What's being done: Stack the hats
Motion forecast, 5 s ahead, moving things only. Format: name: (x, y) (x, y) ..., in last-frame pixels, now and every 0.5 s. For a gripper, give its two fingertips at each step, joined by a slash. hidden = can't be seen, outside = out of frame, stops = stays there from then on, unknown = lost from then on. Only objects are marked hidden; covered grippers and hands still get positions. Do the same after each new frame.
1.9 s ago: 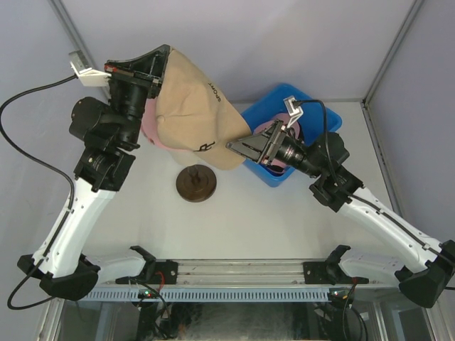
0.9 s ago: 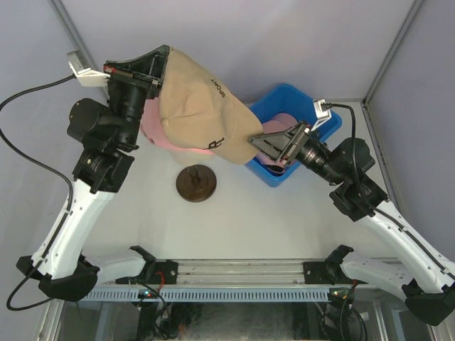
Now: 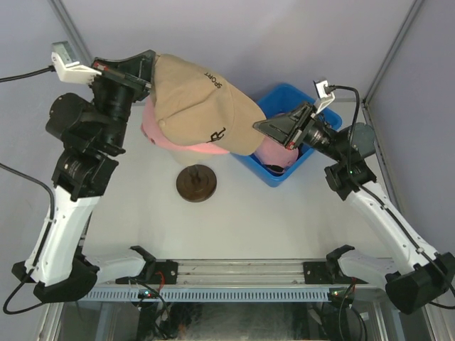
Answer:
tan baseball cap: (201, 108) (196, 112) (191, 116) (162, 127) (170, 116) (179, 108) (185, 104) (187, 106) (186, 106) (185, 109) (180, 114)
pink baseball cap: (185, 119) (183, 121) (182, 124) (186, 118) (185, 117) (184, 110) (184, 102) (186, 97) stops
mannequin head stand with brown base: (188, 153) (187, 153) (186, 154) (187, 152) (187, 150) (187, 145) (187, 137) (189, 132) stops
robot's left gripper: (149, 51)/(149, 51) (139, 53)/(139, 53) (135, 63)/(135, 63) (103, 78)/(103, 78) (120, 64)/(120, 64) (128, 64)/(128, 64) (138, 66)/(138, 66) (136, 78)/(136, 78) (134, 82)/(134, 82) (134, 84)/(134, 84) (121, 93)/(121, 93)
robot's right gripper: (255, 122)/(255, 122) (244, 116)/(244, 115) (251, 128)/(251, 128) (219, 140)/(219, 140) (222, 117)/(222, 117) (229, 108)/(229, 107) (235, 101)/(235, 101) (233, 96)/(233, 95) (230, 93)/(231, 93) (230, 93)/(230, 93) (224, 95)/(224, 95)

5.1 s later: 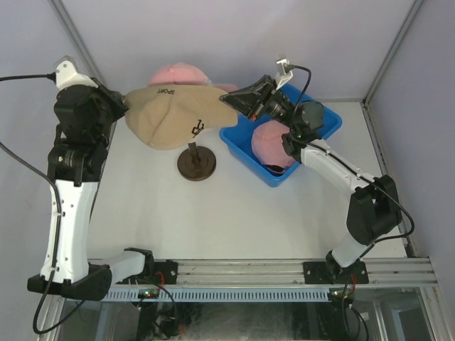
tan baseball cap: (178, 115) (178, 92) (186, 81) (183, 82) (181, 90) (181, 85) (180, 90) (179, 103) (178, 125) (186, 150) (197, 154)
pink baseball cap: (186, 95) (186, 94) (185, 87) (181, 85) (181, 85) (178, 82) stops
mannequin head stand with brown base: (189, 130) (189, 130) (187, 125) (184, 122) (183, 120) stops
robot's left gripper: (116, 93)/(116, 93) (113, 78)/(113, 78) (110, 80)/(112, 79) (114, 87)/(121, 82) (121, 93)/(130, 87) (129, 93)/(136, 87) (138, 89)/(138, 89) (129, 90)/(129, 90) (121, 106)/(123, 104) (132, 137)/(138, 134) (156, 154)/(163, 154)
robot's right gripper: (222, 94)/(223, 94) (220, 61)/(220, 60) (222, 47)/(222, 46) (219, 52)/(219, 51) (219, 64)/(219, 63) (219, 68)/(220, 68) (218, 69)/(218, 69) (210, 80)/(210, 80) (204, 100)/(204, 100) (216, 128)/(216, 128) (236, 129)/(236, 128)

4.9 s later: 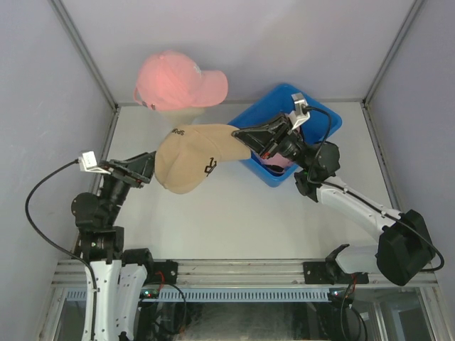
tan baseball cap: (197, 154) (199, 155) (201, 155) (202, 148) (204, 142) (206, 136) (216, 129) (233, 129) (234, 130) (194, 133) (161, 133)
robot's left gripper: (148, 152)/(156, 150) (164, 155)/(167, 161) (169, 161)/(164, 171) (170, 170)/(162, 188) (170, 173)/(170, 173) (153, 139)/(153, 139) (167, 113)/(167, 113) (185, 106)/(185, 106) (194, 110)/(194, 110) (198, 116)/(198, 116) (160, 100)/(160, 100)
robot's right gripper: (233, 130)/(233, 130) (239, 127)/(239, 127) (237, 126)/(237, 125) (240, 122)/(240, 121) (234, 125)/(234, 125) (254, 121)/(254, 121) (269, 118)/(270, 117) (288, 123)/(289, 123) (296, 128)/(296, 128) (301, 136)/(301, 136) (306, 127)/(323, 132)

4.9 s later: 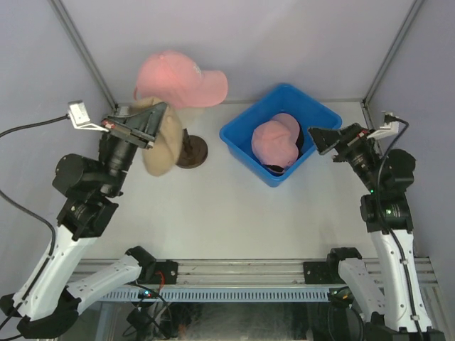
tan baseball cap: (160, 135) (167, 124) (182, 116) (203, 120) (216, 123) (180, 121) (139, 118) (119, 108) (105, 95) (118, 97) (127, 101)
robot's left gripper: (166, 102)/(166, 102) (168, 96)/(168, 96) (182, 76)/(182, 76) (203, 78)/(203, 78) (210, 79)/(210, 79) (178, 79)/(178, 79) (95, 80)/(96, 79) (88, 61)/(88, 61) (88, 45)/(88, 45) (94, 41)/(94, 41) (100, 44)/(100, 44)
robot's right gripper: (308, 127)/(324, 131) (286, 136)/(300, 139) (255, 156)/(260, 154) (244, 148)/(246, 141) (235, 146)/(235, 135) (229, 138)/(227, 123) (216, 89)/(211, 66) (190, 68)/(187, 51) (201, 88)/(198, 73) (213, 107)/(208, 87) (230, 120)/(224, 97)

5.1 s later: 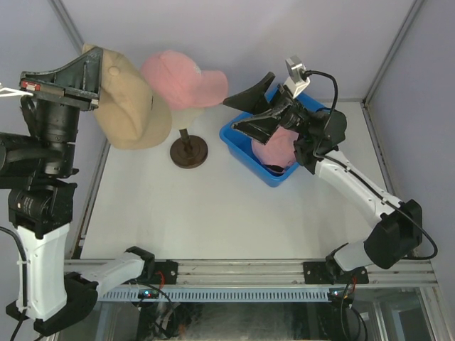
tan baseball cap: (128, 102) (126, 103) (138, 98) (148, 97) (158, 98) (163, 99) (163, 103) (163, 108) (166, 110) (166, 112) (166, 115)
robot's left gripper: (100, 46)/(100, 46) (102, 47)/(102, 47) (116, 44)/(116, 44) (129, 43)/(129, 43) (135, 42)/(135, 42) (145, 45)/(145, 45) (146, 47)/(146, 47) (134, 57)/(134, 57) (140, 59)/(140, 59) (137, 66)/(137, 66) (144, 67)/(144, 67)
robot's right gripper: (231, 122)/(225, 100) (251, 113)/(257, 100) (291, 108)/(293, 109) (256, 111)/(259, 111) (212, 123)/(213, 119) (197, 120)/(195, 112) (190, 124)/(186, 114) (194, 122)/(189, 110) (191, 127)/(185, 113) (193, 128)/(187, 113) (194, 128)/(189, 116)

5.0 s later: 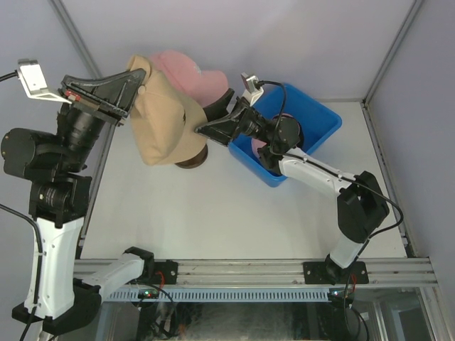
tan baseball cap: (166, 115) (170, 117) (174, 120) (176, 120) (181, 122) (192, 124) (205, 124) (207, 124) (211, 122) (179, 123) (202, 132)
robot's left gripper: (144, 67)/(144, 67) (147, 67)/(147, 67) (154, 70)/(154, 70) (159, 73)/(159, 73) (164, 76)/(164, 76) (170, 78)/(170, 78) (189, 78)/(189, 78) (192, 79)/(192, 79) (192, 82)/(192, 82) (185, 87)/(185, 87) (196, 87)/(196, 87)
robot's right gripper: (194, 128)/(189, 116) (197, 131)/(191, 118) (204, 143)/(199, 131) (201, 140)/(197, 129) (203, 136)/(198, 124) (229, 143)/(227, 136) (236, 139)/(238, 138) (236, 138)/(238, 138) (236, 139)/(239, 137) (274, 137)/(290, 133) (261, 146)/(271, 144)

